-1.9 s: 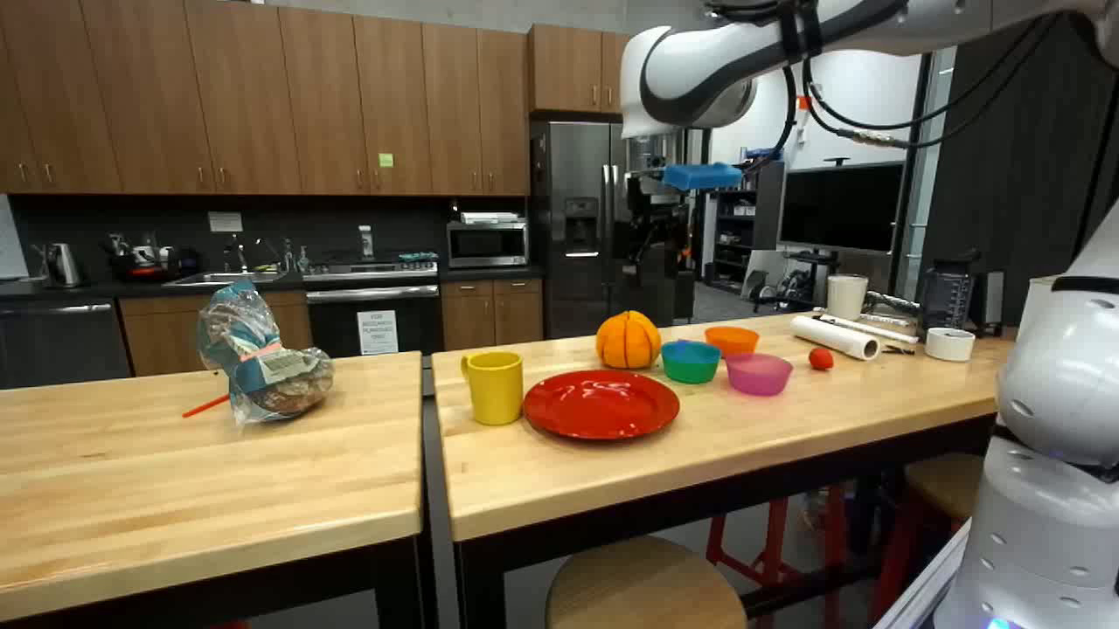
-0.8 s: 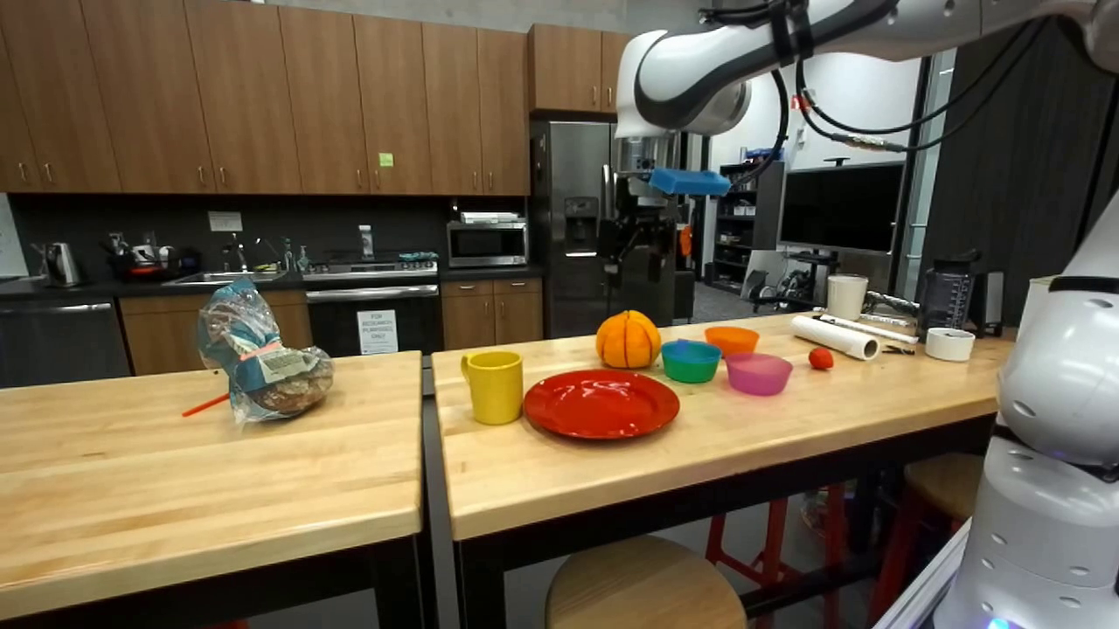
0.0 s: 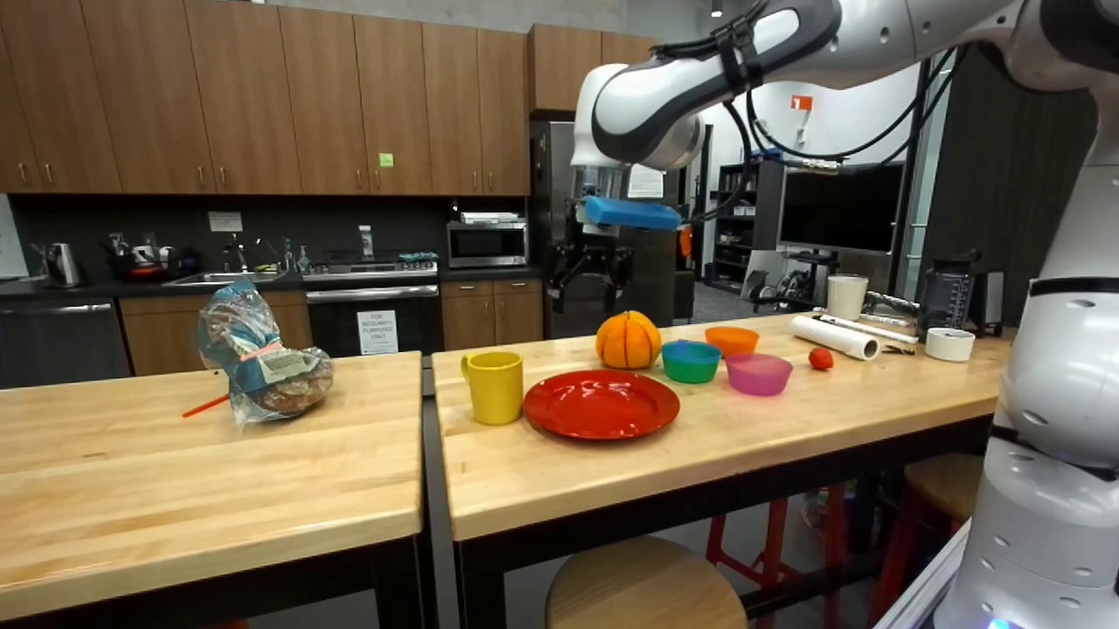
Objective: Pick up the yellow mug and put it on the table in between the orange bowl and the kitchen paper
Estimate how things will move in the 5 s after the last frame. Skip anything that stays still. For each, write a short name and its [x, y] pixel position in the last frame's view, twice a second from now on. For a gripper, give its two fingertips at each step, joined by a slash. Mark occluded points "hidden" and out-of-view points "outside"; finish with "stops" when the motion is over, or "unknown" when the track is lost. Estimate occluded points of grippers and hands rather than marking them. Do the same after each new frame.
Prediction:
yellow mug: [495, 388] [495, 388] [495, 388] [495, 388] [495, 388] [496, 386] [494, 382] [500, 374] [523, 353] [550, 339] [581, 338]
gripper: [606, 314]/[559, 315] [570, 328]/[518, 329] [547, 340]/[496, 346] [543, 356]/[493, 365] [543, 369]/[499, 377] [529, 379]/[514, 382] [521, 379]/[516, 380] [527, 373]/[522, 374] [545, 351]/[540, 351] [574, 341]/[569, 341] [606, 342]/[601, 342]

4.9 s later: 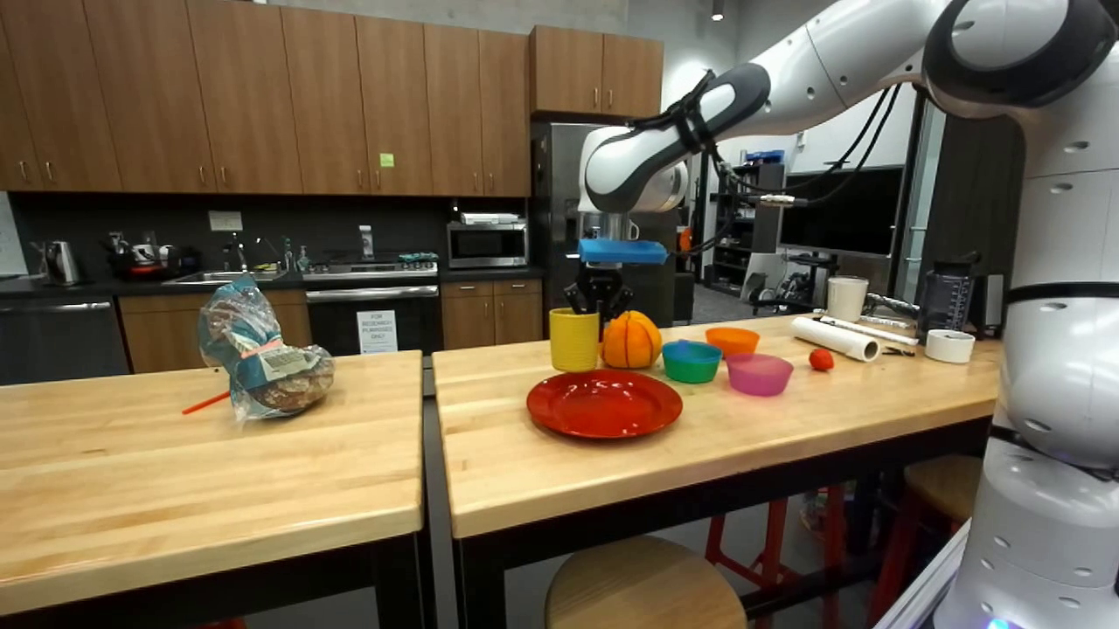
yellow mug: [573, 339] [603, 334] [632, 329] [662, 320] [691, 310] [717, 306] [743, 306] [767, 305] [785, 308] [800, 308] [803, 310]
gripper: [598, 342]/[593, 342] [626, 341]/[621, 341] [655, 334]/[650, 334] [686, 325]/[680, 325] [713, 314]/[708, 314] [740, 311]/[735, 310] [764, 310]/[759, 310] [790, 308]/[785, 308] [807, 310]/[802, 310] [827, 310]/[821, 309] [831, 312]/[825, 312]

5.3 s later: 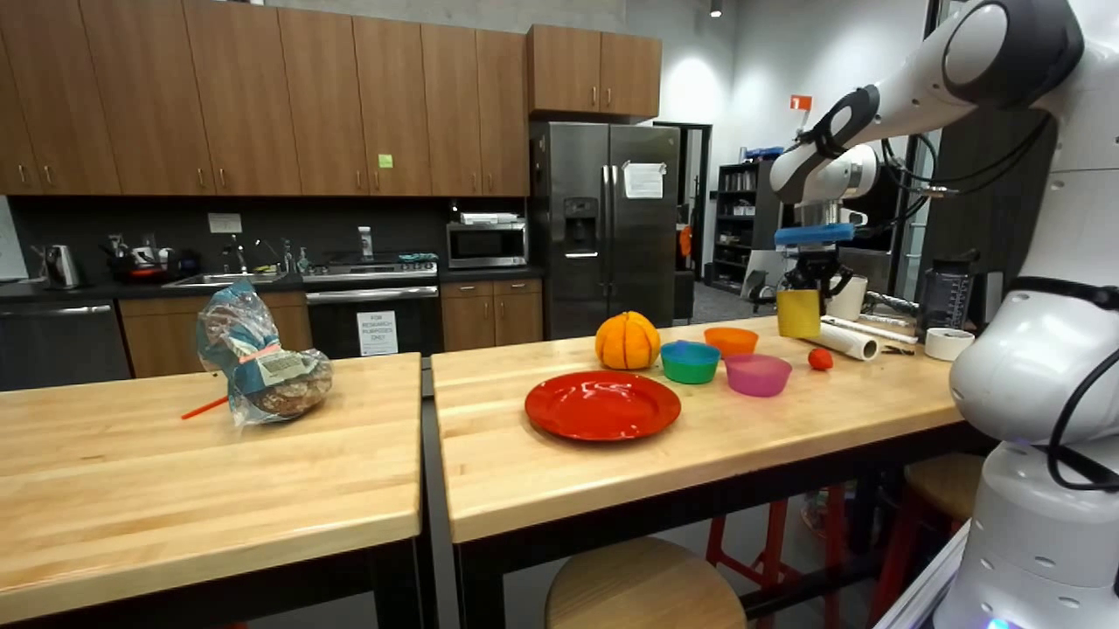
yellow mug: [799, 313] [791, 316] [785, 315] [782, 316] [778, 320] [773, 325] stops
gripper: [823, 316]/[818, 316] [813, 320]/[808, 319] [802, 318]/[798, 317] [797, 320]/[794, 319] [792, 324]/[789, 323] [785, 328]/[782, 327] [782, 322]/[776, 320] [787, 296]/[769, 289] [782, 254]/[751, 244] [763, 242]/[725, 232] [742, 250]/[701, 241]

